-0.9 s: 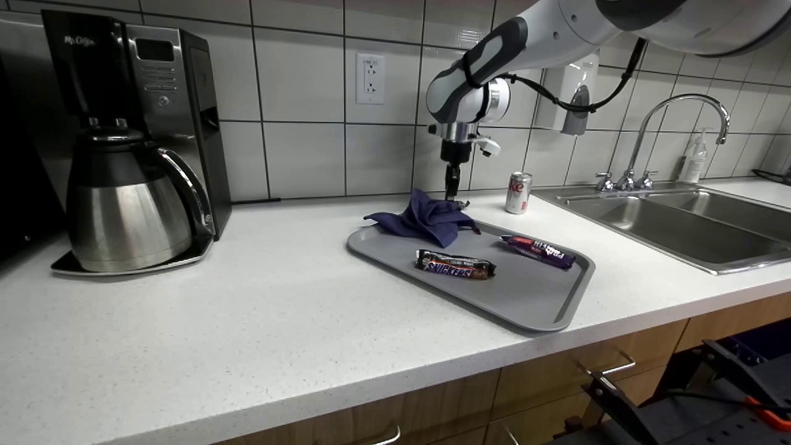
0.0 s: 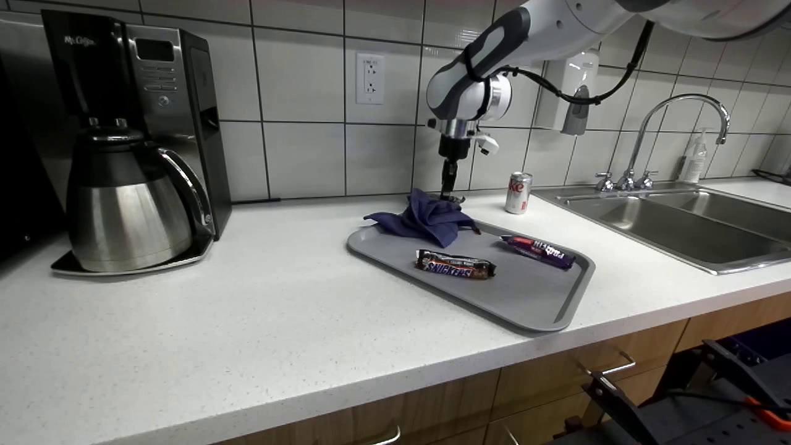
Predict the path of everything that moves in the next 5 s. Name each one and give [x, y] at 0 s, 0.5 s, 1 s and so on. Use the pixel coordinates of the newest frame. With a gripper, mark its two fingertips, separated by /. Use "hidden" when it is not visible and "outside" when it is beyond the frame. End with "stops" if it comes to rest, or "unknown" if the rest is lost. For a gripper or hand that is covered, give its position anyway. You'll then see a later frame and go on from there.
dark wrapped snack bar: [440, 199] [439, 192] [448, 188] [458, 189] [468, 190] [478, 193] [494, 206] [507, 223] [509, 236] [510, 248] [510, 261]
gripper: [444, 199]/[445, 204] [445, 193]/[446, 198] [454, 188]/[456, 193] [464, 189]/[466, 195] [473, 191]/[476, 198] [487, 190]/[490, 198] [502, 204]/[504, 212] [516, 221]/[516, 229] [525, 237]/[521, 245] [521, 246]/[517, 255] [523, 253]/[515, 265]

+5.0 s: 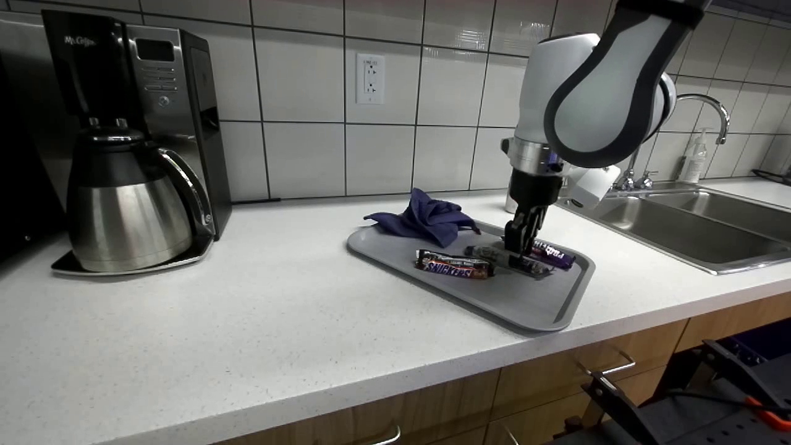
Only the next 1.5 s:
gripper: [523, 253]/[515, 265] [521, 239]/[506, 261] [511, 214]/[491, 233] [518, 195]/[495, 211]

